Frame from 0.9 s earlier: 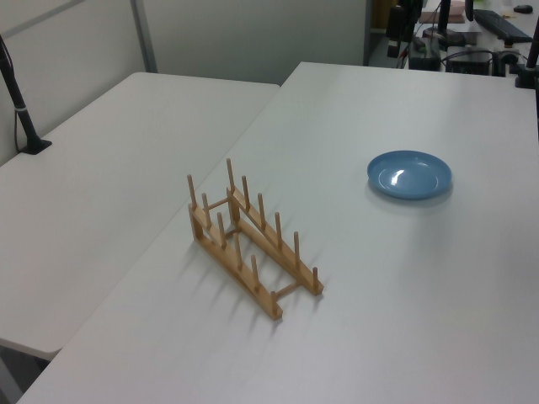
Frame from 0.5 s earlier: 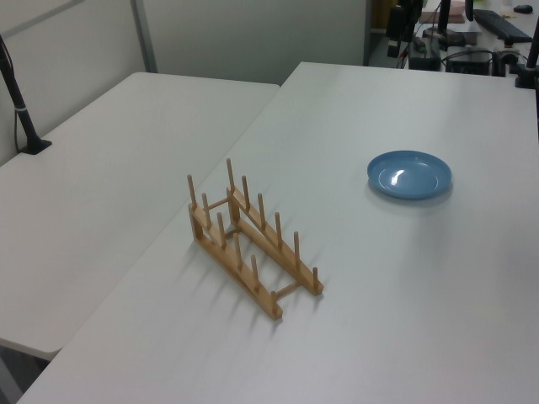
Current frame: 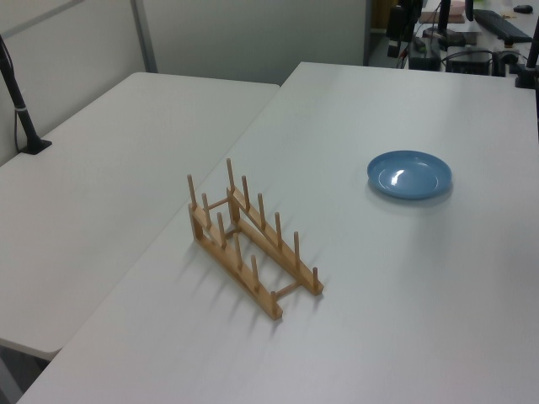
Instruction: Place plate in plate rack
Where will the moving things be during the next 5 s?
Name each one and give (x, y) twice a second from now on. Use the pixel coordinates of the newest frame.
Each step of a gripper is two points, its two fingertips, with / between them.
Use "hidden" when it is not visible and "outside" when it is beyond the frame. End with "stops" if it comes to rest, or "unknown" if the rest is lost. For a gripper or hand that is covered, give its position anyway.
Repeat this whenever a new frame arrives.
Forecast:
blue plate: (409, 175) (409, 175) (409, 175) (409, 175) (409, 175) (409, 175) (403, 174) (391, 168) (369, 130) (353, 103) (336, 108)
gripper: (406, 42)/(393, 57) (418, 40)/(419, 55) (436, 77)/(433, 92) (429, 117)/(423, 132) (423, 135)/(415, 148) (420, 145)/(412, 156) (417, 154)/(411, 162) (408, 152)/(407, 154) (385, 105)/(385, 106) (364, 62)/(364, 63) (347, 58)/(347, 60)

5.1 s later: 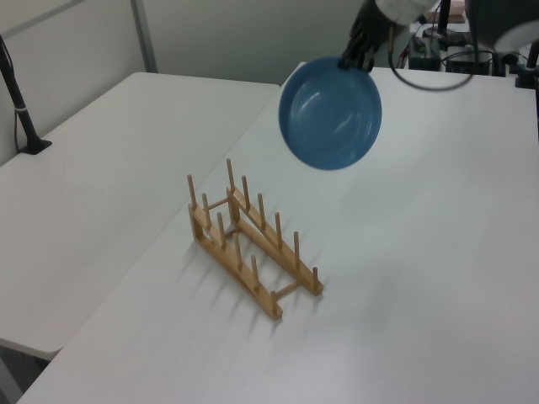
blue plate: (330, 114) (310, 153) (286, 204) (274, 227) (275, 235) (279, 244) (283, 251) stops
gripper: (342, 63)/(342, 66) (324, 98)/(324, 100) (298, 149)/(298, 152) (287, 175)/(287, 178) (287, 180)/(287, 183) (290, 189)/(289, 195) (294, 168)/(290, 210) (313, 126)/(296, 168) (360, 87)/(329, 110) (408, 53)/(374, 62) (417, 35)/(391, 43)

